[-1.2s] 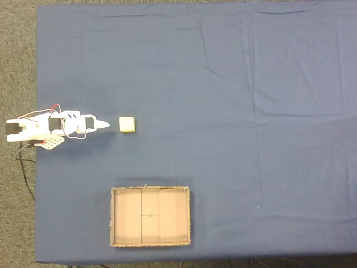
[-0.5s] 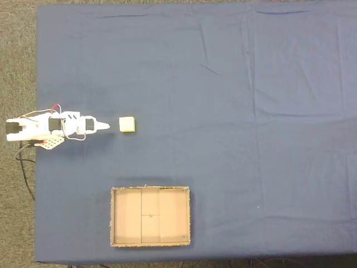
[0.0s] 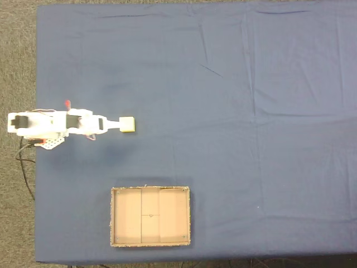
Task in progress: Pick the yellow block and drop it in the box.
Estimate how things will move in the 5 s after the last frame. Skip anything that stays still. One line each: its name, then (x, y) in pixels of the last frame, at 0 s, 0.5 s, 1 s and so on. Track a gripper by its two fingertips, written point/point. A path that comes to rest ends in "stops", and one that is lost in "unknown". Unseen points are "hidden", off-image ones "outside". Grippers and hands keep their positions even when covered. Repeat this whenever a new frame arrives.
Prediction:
yellow block: (127, 125) (127, 125) (122, 135) (117, 157) (129, 185) (141, 212) (148, 229) stops
gripper: (109, 128)/(92, 132) (121, 125)/(102, 130) (123, 124)/(113, 127) (118, 166)/(113, 167) (136, 206)/(127, 203) (135, 215)/(121, 209) (120, 136)/(120, 136) (111, 124)/(111, 124) (111, 128)/(111, 128) stops

